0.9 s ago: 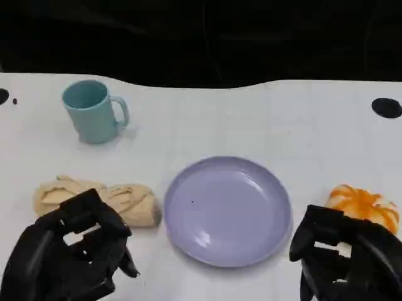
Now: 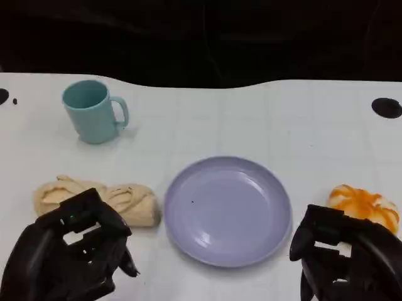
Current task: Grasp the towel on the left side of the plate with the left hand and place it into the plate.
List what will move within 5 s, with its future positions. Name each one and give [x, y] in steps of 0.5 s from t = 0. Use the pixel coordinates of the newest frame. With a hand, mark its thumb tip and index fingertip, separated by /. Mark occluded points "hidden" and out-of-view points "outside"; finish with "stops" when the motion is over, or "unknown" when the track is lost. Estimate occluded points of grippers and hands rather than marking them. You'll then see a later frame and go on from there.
rolled beige towel: [97, 203] [97, 203] [97, 203] [97, 203] [95, 202] [89, 200] [98, 213] [140, 209] [182, 206] [217, 202] [221, 199]
left black robot hand: [136, 275]/[128, 235] [134, 250]/[131, 192] [129, 232]/[132, 155] [120, 233]/[134, 157] [110, 232]/[119, 185] [106, 224]/[113, 195] [113, 234]/[123, 202] [153, 229]/[165, 195] [192, 225]/[207, 188] [221, 221]/[239, 180] [211, 217]/[231, 170]
right black robot hand: [305, 300]/[293, 259] [305, 300]/[292, 259] [305, 300]/[292, 260] [305, 300]/[292, 263] [304, 300]/[291, 265] [302, 300]/[290, 269] [301, 300]/[289, 269] stops

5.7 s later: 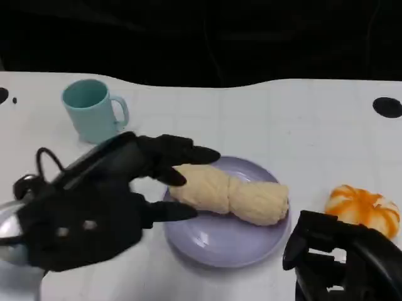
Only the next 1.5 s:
left black robot hand: [197, 213]/[219, 155] [173, 238]/[184, 179] [150, 264]/[148, 204] [136, 279]/[127, 218]

